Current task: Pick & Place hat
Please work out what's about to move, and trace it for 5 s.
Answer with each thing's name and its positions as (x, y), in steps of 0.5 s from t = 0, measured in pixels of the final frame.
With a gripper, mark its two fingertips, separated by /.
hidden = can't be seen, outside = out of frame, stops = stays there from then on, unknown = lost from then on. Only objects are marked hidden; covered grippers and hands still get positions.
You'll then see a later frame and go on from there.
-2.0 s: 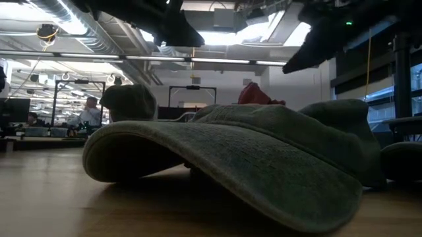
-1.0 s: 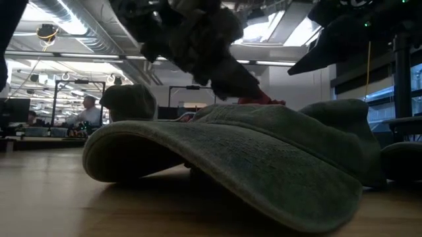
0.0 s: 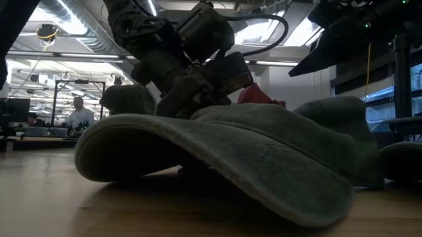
olive green baseball cap: (241, 153) (241, 152) (254, 132) (221, 81) (185, 60) (161, 66) (161, 85) (163, 91) (165, 101) (163, 105) (158, 107)
robot's left gripper: (246, 178)/(241, 181) (241, 172)/(240, 172) (235, 100)/(235, 99) (217, 34)/(217, 34) (180, 19)/(181, 19) (163, 38)/(163, 38) (162, 54)/(162, 54) (166, 63)/(166, 63) (170, 63)/(170, 63) (168, 68)/(168, 68) (151, 70)/(151, 70)
robot's right gripper: (293, 73)/(289, 74) (293, 74)/(290, 75) (294, 74)/(290, 76) (294, 75)/(291, 76) (294, 76)/(290, 76) (296, 78)/(292, 79) (296, 79)/(292, 79) (296, 79)/(292, 79) (296, 79)/(292, 79) (298, 82)/(294, 82) (296, 87)/(292, 86)

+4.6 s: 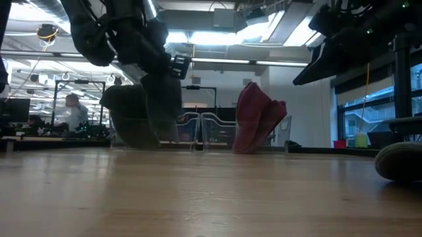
olive green baseball cap: (162, 105) (157, 108) (152, 111) (146, 113) stops
robot's left gripper: (166, 69)/(166, 69) (151, 70)/(151, 70) (141, 79)/(141, 80) (131, 86)/(132, 86) (132, 86)/(134, 86) (125, 80)/(138, 80) (132, 59)/(147, 59) (192, 43)/(195, 36) (195, 45)/(194, 36) (195, 46)/(194, 37) (195, 51)/(195, 43)
robot's right gripper: (298, 83)/(294, 83) (296, 86)/(292, 86) (297, 87)/(293, 87) (297, 88)/(293, 87) (297, 88)/(293, 87) (297, 88)/(293, 87) (297, 88)/(293, 87) (306, 80)/(299, 89) (372, 61)/(366, 79) outside outside

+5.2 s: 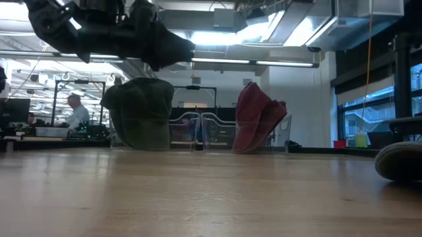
olive green baseball cap: (410, 161) (404, 161) (348, 115) (290, 91) (243, 104) (230, 104) (228, 106) (229, 108) (229, 111) (232, 107) (232, 107)
robot's left gripper: (194, 54)/(195, 47) (194, 57)/(195, 49) (194, 57)/(195, 49) (194, 58)/(196, 45) (194, 58)/(196, 45) (207, 62)/(207, 47) (210, 64)/(208, 45) (209, 58)/(208, 54) (206, 52)/(206, 52) (203, 42)/(203, 41) (204, 42)/(203, 41)
robot's right gripper: outside outside (378, 84)/(378, 84) (273, 46)/(273, 45) (229, 75)/(229, 75) (209, 73)/(209, 73) (208, 73)/(208, 72) (208, 73)/(208, 72) (218, 76)/(215, 70) (249, 39)/(246, 44) (285, 65)/(285, 75)

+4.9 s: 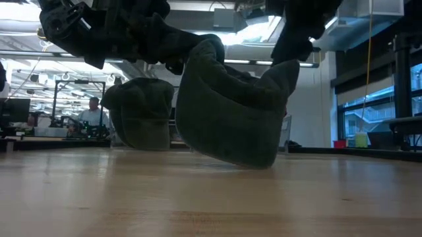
olive green baseball cap: (232, 107) (232, 107) (233, 108) (232, 109) (233, 109) (233, 99) (241, 104) (255, 111) (241, 115) (225, 108) (214, 99)
robot's left gripper: (204, 42)/(203, 41) (203, 43)/(203, 42) (203, 43)/(203, 42) (203, 43)/(203, 42) (204, 44)/(204, 43) (204, 39)/(203, 36) (202, 38)/(200, 35) (205, 48)/(204, 37) (219, 45)/(220, 36) (217, 46)/(214, 38) (212, 54)/(207, 45)
robot's right gripper: (272, 59)/(271, 70) (304, 51)/(301, 68) (296, 50)/(294, 67) (291, 55)/(289, 71) (290, 65)/(289, 66) (287, 70)/(287, 70) (290, 61)/(290, 61) (290, 60)/(290, 60) (270, 70)/(270, 70) (253, 58)/(253, 58) (238, 38)/(238, 38)

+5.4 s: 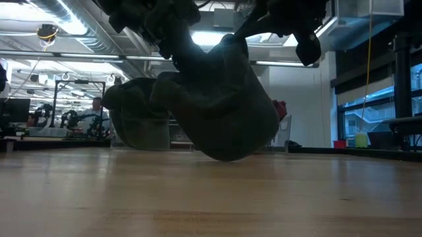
olive green baseball cap: (216, 99) (215, 99) (214, 96) (183, 76) (170, 71) (170, 78) (170, 84) (167, 94) (164, 106) (159, 111) (157, 112)
robot's left gripper: (212, 70)/(209, 62) (211, 66)/(211, 65) (207, 53)/(207, 52) (187, 37)/(188, 36) (179, 46)/(180, 46) (174, 57)/(175, 57) (170, 55)/(171, 55) (172, 62)/(173, 62) (168, 73)/(169, 73) (163, 80)/(165, 81) (154, 83)/(156, 84)
robot's right gripper: (237, 37)/(237, 37) (238, 38)/(237, 36) (260, 45)/(256, 35) (293, 74)/(288, 67) (296, 89)/(292, 81) (295, 104)/(291, 95) stops

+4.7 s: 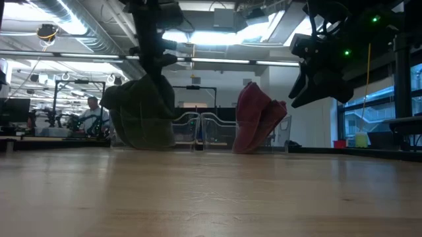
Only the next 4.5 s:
robot's left gripper: (156, 82)/(157, 83) (151, 82)/(155, 84) (141, 74)/(148, 79) (130, 65)/(138, 65) (124, 56)/(126, 48) (115, 69)/(118, 61) (117, 77)/(120, 70) (117, 77)/(120, 71) (118, 88)/(121, 83) (121, 83)/(124, 77)
robot's right gripper: (293, 106)/(290, 97) (294, 107)/(291, 98) (298, 112)/(295, 105) (297, 99)/(291, 97) (318, 69)/(311, 74) (328, 66)/(320, 72) (334, 61)/(326, 68) stops

